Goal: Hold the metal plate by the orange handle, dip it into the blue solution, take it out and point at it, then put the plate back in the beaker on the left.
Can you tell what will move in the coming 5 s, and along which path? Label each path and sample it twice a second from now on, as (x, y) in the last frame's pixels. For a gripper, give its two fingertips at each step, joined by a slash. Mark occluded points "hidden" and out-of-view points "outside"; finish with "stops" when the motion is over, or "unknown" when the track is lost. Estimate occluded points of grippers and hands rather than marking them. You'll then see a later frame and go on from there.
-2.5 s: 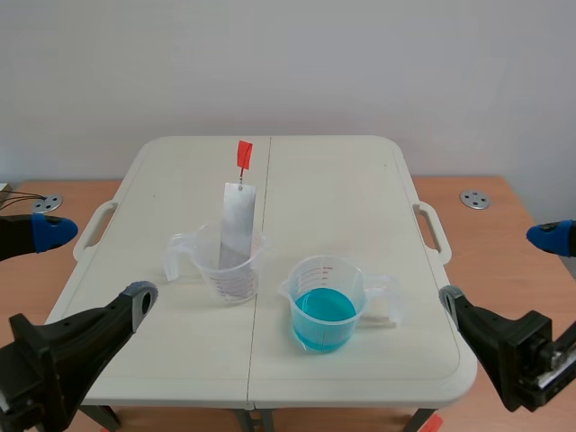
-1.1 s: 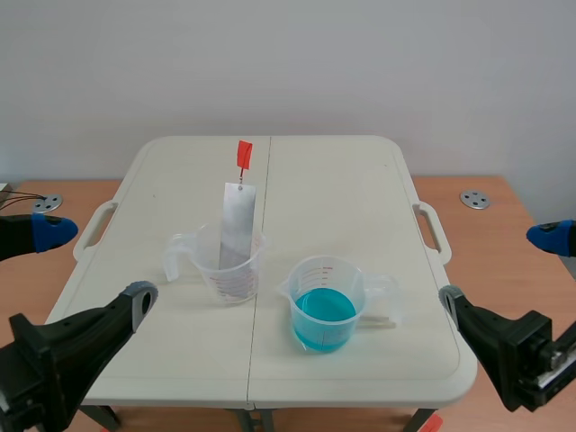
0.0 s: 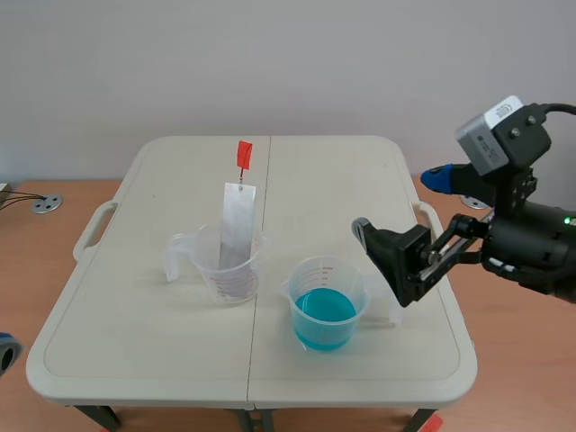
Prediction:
metal plate with orange handle: (238, 225) (238, 225) (238, 225) (238, 225) (238, 225) (237, 225) (237, 225) (231, 225) (225, 225) (216, 223) (204, 214)
robot's left gripper: (9, 349)/(9, 349) outside outside stops
robot's right gripper: (365, 221)/(429, 181) (307, 190)/(368, 162) (273, 170)/(330, 151) (229, 157)/(287, 141) (210, 166)/(267, 151) (203, 164)/(251, 151) (214, 161)/(242, 153) (225, 158)/(232, 156) (218, 158)/(220, 158) (201, 157)/(202, 157) (182, 157)/(183, 156)

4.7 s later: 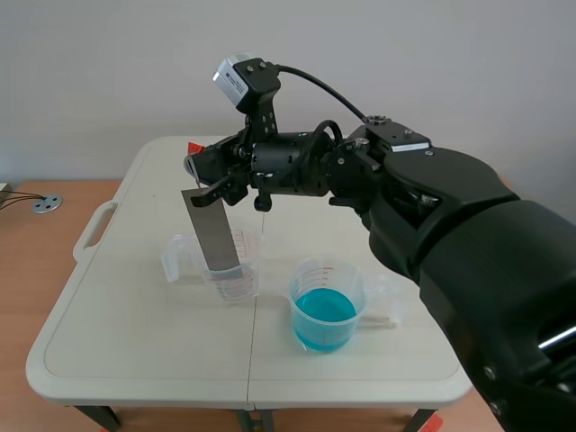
metal plate with orange handle: (212, 222) (200, 208) (206, 156) (211, 134) (253, 150) (308, 168) (331, 177) (334, 179) stops
robot's left gripper: outside outside outside outside (3, 357)/(3, 357) (60, 282)/(60, 282) (164, 231)/(164, 231) (218, 243)/(218, 243) (256, 259)/(256, 259) (266, 254)/(266, 254) (262, 255)/(262, 255)
robot's right gripper: (193, 160)/(195, 159) (181, 142)/(183, 141) (173, 82)/(175, 81) (179, 32)/(181, 30) (252, 61)/(254, 59) (322, 80)/(324, 78) (350, 87)/(352, 85) stops

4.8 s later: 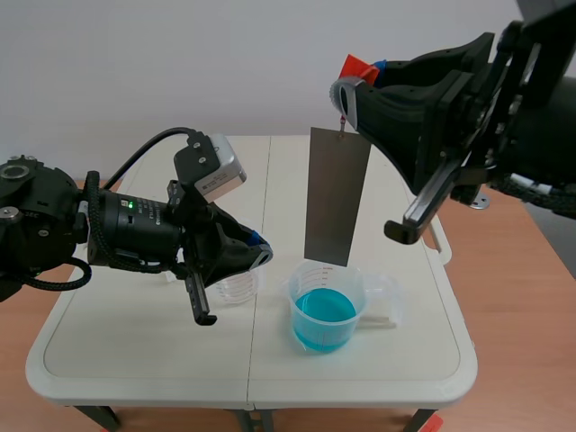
metal plate with orange handle: (336, 179) (336, 179) (340, 194) (343, 212) (337, 244) (326, 266) (323, 277) stops
robot's left gripper: (266, 255)/(266, 255) (198, 229)/(198, 229) (51, 252)/(51, 252) outside outside outside outside outside outside outside outside
robot's right gripper: (350, 87)/(352, 86) (350, 87)/(352, 86) (350, 99)/(352, 98) (358, 129)/(360, 128) (352, 169)/(354, 168) (335, 204)/(336, 203) (332, 224)/(333, 223) stops

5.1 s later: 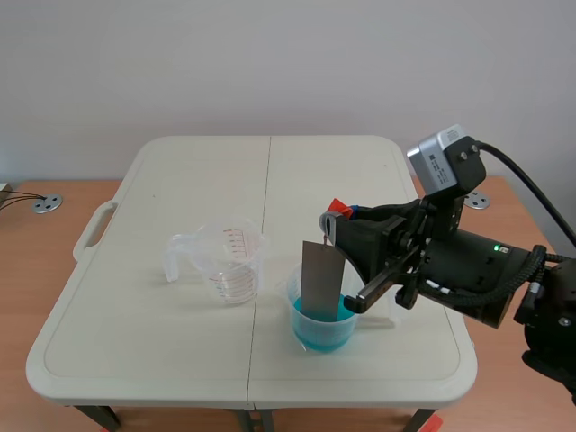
metal plate with orange handle: (322, 275) (322, 275) (323, 255) (325, 220) (324, 186) (330, 163) (328, 159) stops
robot's left gripper: outside outside outside outside outside (71, 307)/(71, 307) (164, 270)/(164, 270) (245, 250)/(245, 250) (260, 238)/(260, 238) (262, 242)/(262, 242) (256, 234)/(256, 234)
robot's right gripper: (333, 221)/(334, 221) (333, 220)/(335, 220) (345, 202)/(346, 201) (339, 145)/(341, 144) (328, 93)/(330, 92) (342, 56)/(344, 55) stops

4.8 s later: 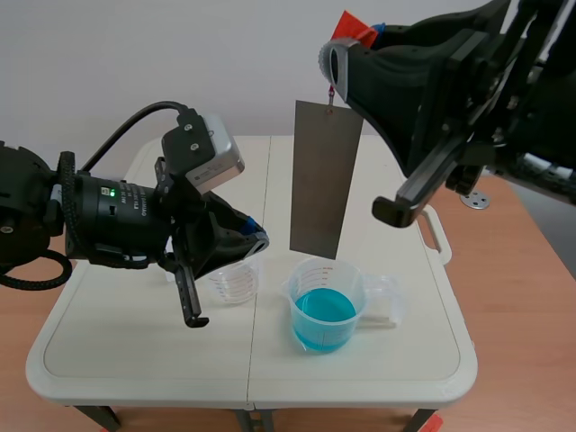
metal plate with orange handle: (324, 158) (324, 159) (325, 160) (326, 132) (302, 108) (271, 95) (245, 116) (224, 147) (216, 176) (219, 196) (219, 213)
robot's left gripper: (262, 242)/(262, 242) (180, 215)/(180, 215) outside outside outside outside outside stops
robot's right gripper: (341, 53)/(343, 52) (341, 55)/(343, 53) (341, 55)/(343, 53) (341, 27)/(344, 25) outside outside (238, 26)/(240, 25) (204, 72)/(206, 71) (202, 105)/(204, 105) (210, 128)/(212, 128) (216, 155)/(217, 155)

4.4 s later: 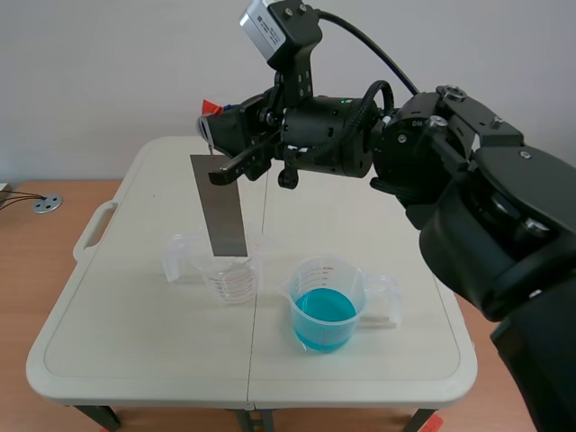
metal plate with orange handle: (220, 193) (219, 210) (218, 227) (218, 241) (223, 233) (228, 227) stops
robot's left gripper: outside outside outside outside outside outside outside outside outside/(58, 282) (45, 155)/(119, 212) (106, 160)/(174, 220)
robot's right gripper: (208, 124)/(210, 124) (219, 150)/(221, 149) (202, 184)/(203, 183) (202, 183)/(204, 183) (192, 189)/(214, 179) (194, 185)/(257, 168) (233, 188)/(291, 168) (276, 175)/(335, 146) (318, 200)/(381, 161) (363, 235)/(433, 187) (379, 276)/(451, 220)

